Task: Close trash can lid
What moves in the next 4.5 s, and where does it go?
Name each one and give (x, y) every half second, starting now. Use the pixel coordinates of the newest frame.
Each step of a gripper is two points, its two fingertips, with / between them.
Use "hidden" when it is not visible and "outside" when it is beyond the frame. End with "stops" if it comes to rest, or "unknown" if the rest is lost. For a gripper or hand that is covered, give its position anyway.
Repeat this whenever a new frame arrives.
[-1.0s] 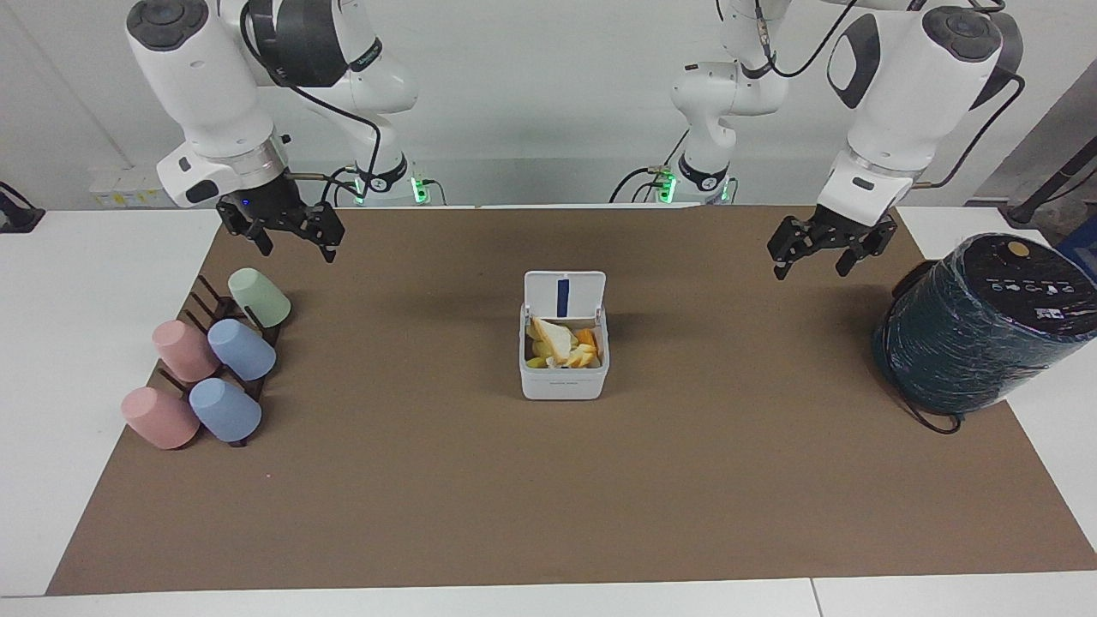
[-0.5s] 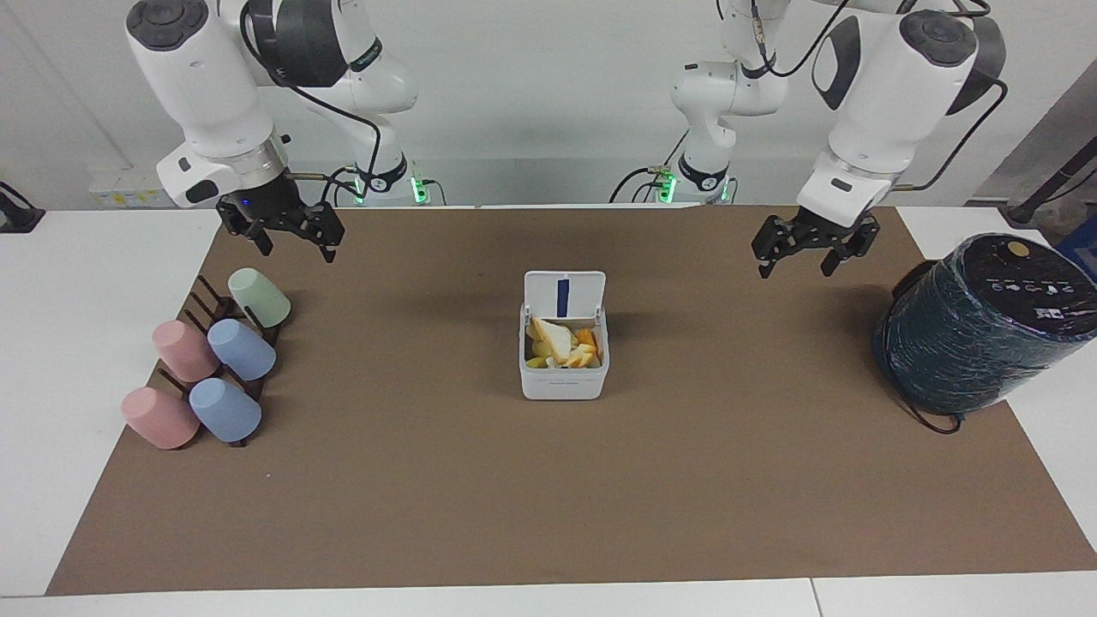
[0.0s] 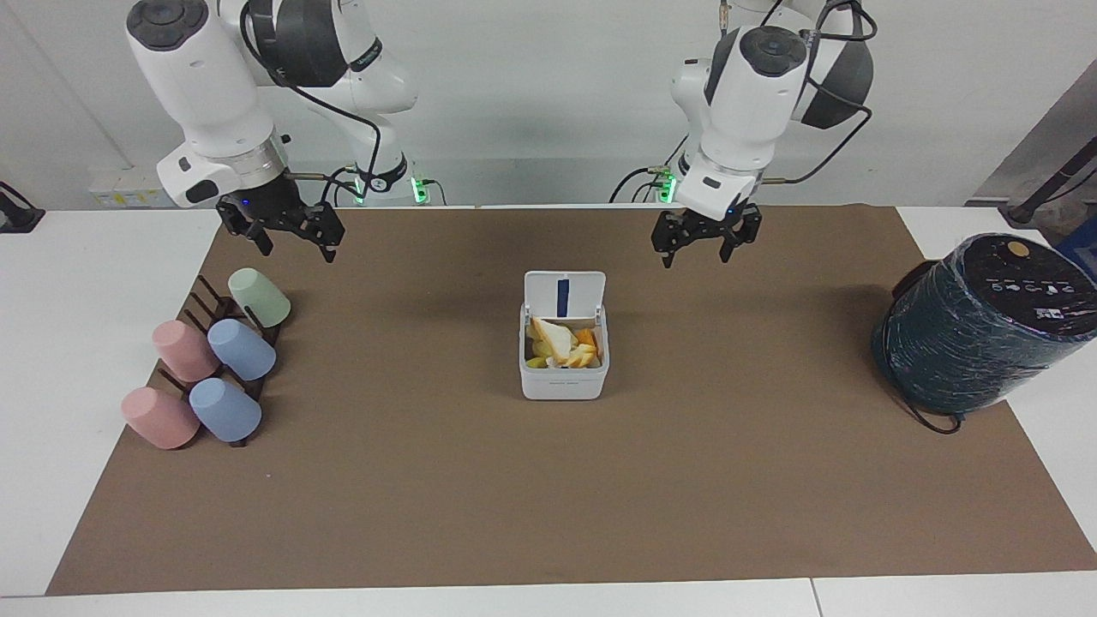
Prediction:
white trash can lid: (564, 295) (564, 295) (564, 295) (564, 304) (564, 323) (562, 334) stops
right gripper: (667, 267)/(725, 262) (636, 254)/(675, 246) (588, 252)/(602, 249) (556, 293)/(563, 291) (559, 331)/(564, 331) (552, 353)/(557, 353) (553, 355)/(558, 355) (590, 354)/(595, 354) (705, 345)/(710, 347) (763, 341)/(768, 343)

